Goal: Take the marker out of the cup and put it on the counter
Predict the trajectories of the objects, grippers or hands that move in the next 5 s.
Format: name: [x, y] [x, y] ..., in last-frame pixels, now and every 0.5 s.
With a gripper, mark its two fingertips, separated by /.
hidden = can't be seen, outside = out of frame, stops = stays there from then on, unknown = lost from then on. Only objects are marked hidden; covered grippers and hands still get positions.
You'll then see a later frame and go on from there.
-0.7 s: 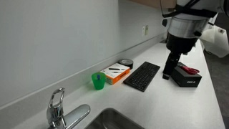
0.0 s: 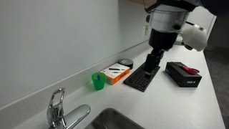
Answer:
blue-capped marker: [98, 81] [98, 81] [98, 81] [98, 81] [98, 81] [98, 81] [98, 81] [99, 77] [101, 57] [116, 65] [122, 77]
gripper: [155, 66]/[147, 77] [127, 64]/[114, 72] [124, 63]/[111, 71] [118, 72]/[102, 79] [113, 72]/[97, 77] [109, 74]/[93, 78] [104, 77]/[95, 80] [100, 75]/[97, 76] [103, 53]/[100, 54] [124, 60]/[122, 61] [125, 75]/[124, 77]

